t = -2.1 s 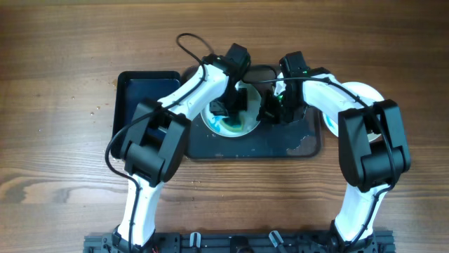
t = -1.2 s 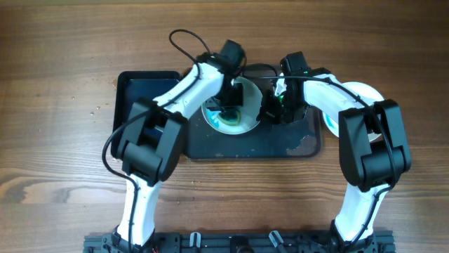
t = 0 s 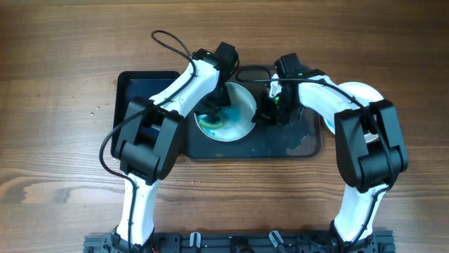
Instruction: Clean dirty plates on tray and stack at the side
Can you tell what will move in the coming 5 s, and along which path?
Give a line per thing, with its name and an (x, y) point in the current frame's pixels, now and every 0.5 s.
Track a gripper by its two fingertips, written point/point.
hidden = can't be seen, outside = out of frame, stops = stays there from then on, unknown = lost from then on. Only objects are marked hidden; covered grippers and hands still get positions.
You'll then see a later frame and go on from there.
white plate: (226, 112) (229, 107) (227, 107) (232, 111) (228, 109) (245, 95) (266, 79) (278, 74) (301, 80) (349, 91) (355, 108)
green and yellow sponge: (211, 118) (236, 121) (211, 114) (222, 124) (212, 114) (201, 105) (193, 97) (189, 94) (189, 94) (186, 96) (178, 97)
robot's left gripper: (210, 114)/(211, 114) (237, 118)/(238, 118) (201, 105)/(201, 105) (229, 131)/(229, 131) (206, 105)/(206, 105) (179, 82)/(180, 82) (188, 84)/(188, 84) (188, 84)/(188, 84) (188, 85)/(188, 85) (188, 85)/(188, 85) (184, 88)/(184, 88)
robot's right gripper: (254, 122)/(254, 122) (256, 120)/(257, 120) (253, 120)/(253, 120) (258, 121)/(258, 121) (258, 118)/(258, 119) (271, 110)/(271, 110) (306, 90)/(307, 89) (306, 77)/(306, 77) (312, 88)/(313, 88) (405, 116)/(406, 116) (378, 114)/(390, 126)

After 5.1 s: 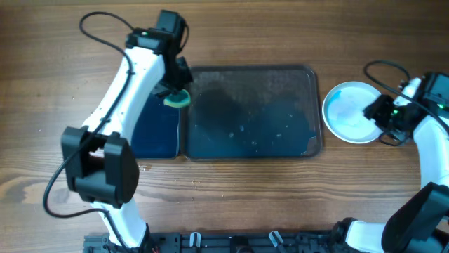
green and yellow sponge: (177, 98) (147, 109) (147, 126) stops
robot's left gripper: (175, 88)/(175, 88) (144, 108)/(144, 108) (126, 110)/(160, 103) (112, 70)/(151, 61) (112, 70)/(151, 61) (113, 70)/(151, 62) (113, 70)/(151, 62) (113, 70)/(151, 61) (87, 93)/(133, 90) (109, 130)/(147, 128) (115, 136)/(152, 134)
robot's right gripper: (364, 110)/(379, 121) (329, 97)/(350, 105) (333, 81)/(365, 91) (376, 79)/(426, 82) (379, 96)/(433, 98) (319, 127)/(358, 119) (312, 133)/(348, 127) stops

